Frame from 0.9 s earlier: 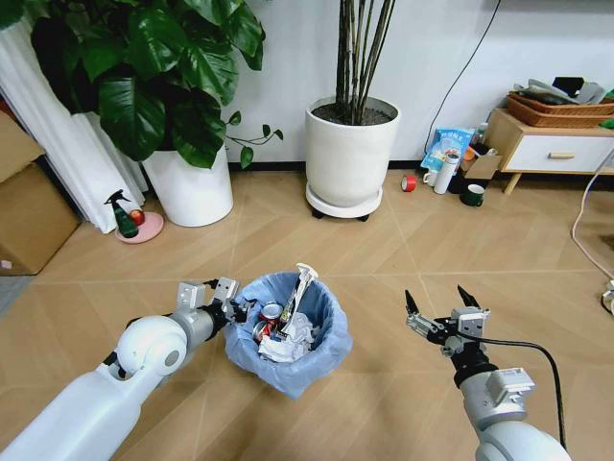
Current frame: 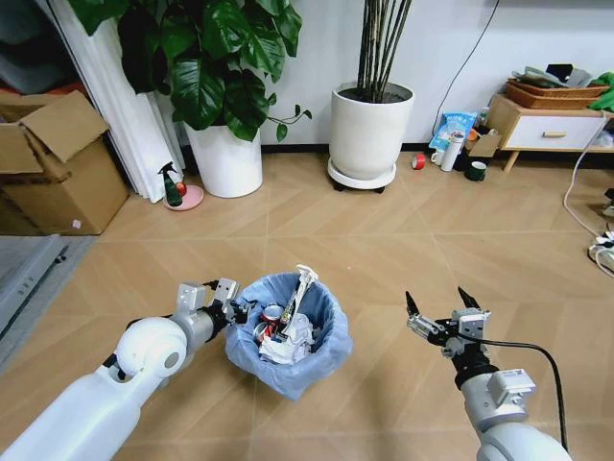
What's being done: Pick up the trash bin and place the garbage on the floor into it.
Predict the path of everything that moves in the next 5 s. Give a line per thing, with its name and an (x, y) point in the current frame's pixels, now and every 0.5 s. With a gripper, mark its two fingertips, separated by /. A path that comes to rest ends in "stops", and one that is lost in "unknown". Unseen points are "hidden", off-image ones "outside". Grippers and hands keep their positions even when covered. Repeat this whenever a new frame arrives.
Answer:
trash bin with blue liner: (289, 333) (288, 334) (288, 335) (288, 335) (289, 338) (286, 337) (284, 338) (285, 342) (283, 344) (284, 347) (272, 346)
robot's left gripper: (256, 301)/(256, 301) (254, 302)/(255, 302) (254, 301)/(255, 301) (254, 302)/(254, 303) (255, 303)/(256, 303) (255, 306)/(256, 307) (248, 302)/(248, 302) (249, 308)/(249, 308) (249, 308)/(249, 308) (248, 310)/(249, 310) (240, 312)/(241, 313)
robot's right gripper: (454, 290)/(410, 294) (455, 290)/(410, 295) (457, 288)/(412, 293) (458, 294)/(413, 298) (460, 295)/(415, 300) (461, 298)/(415, 303) (472, 296)/(425, 299) (470, 298)/(424, 302) (470, 299)/(423, 303) (469, 302)/(422, 306) (473, 298)/(425, 303)

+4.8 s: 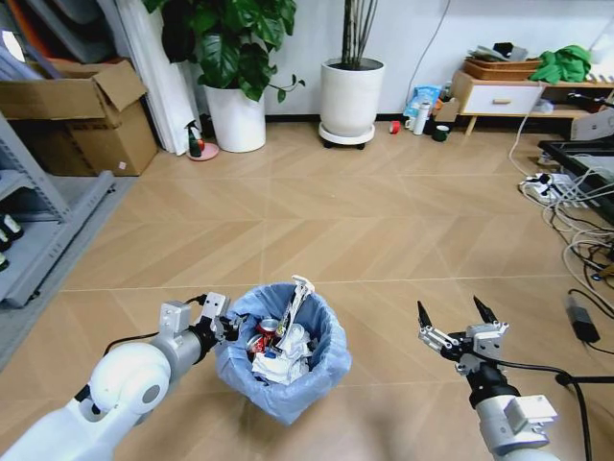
trash bin with blue liner: (283, 350) (256, 341) (229, 333) (207, 333) stops
robot's left gripper: (248, 313)/(248, 313) (206, 314)/(206, 314) (181, 323)/(181, 323) (168, 328)/(168, 328) (166, 334)/(167, 334) (156, 334)/(173, 327) (133, 311)/(168, 296) (111, 284)/(159, 283) (117, 289)/(167, 288) (90, 296)/(146, 290) (118, 302)/(169, 300)
robot's right gripper: (470, 299)/(422, 304) (474, 298)/(426, 303) (479, 300)/(430, 304) (482, 301)/(433, 305) (483, 302)/(433, 307) (482, 302)/(432, 307) (494, 294)/(442, 298) (524, 289)/(468, 288) (526, 293)/(471, 288) (528, 288)/(469, 284) (520, 283)/(461, 282)

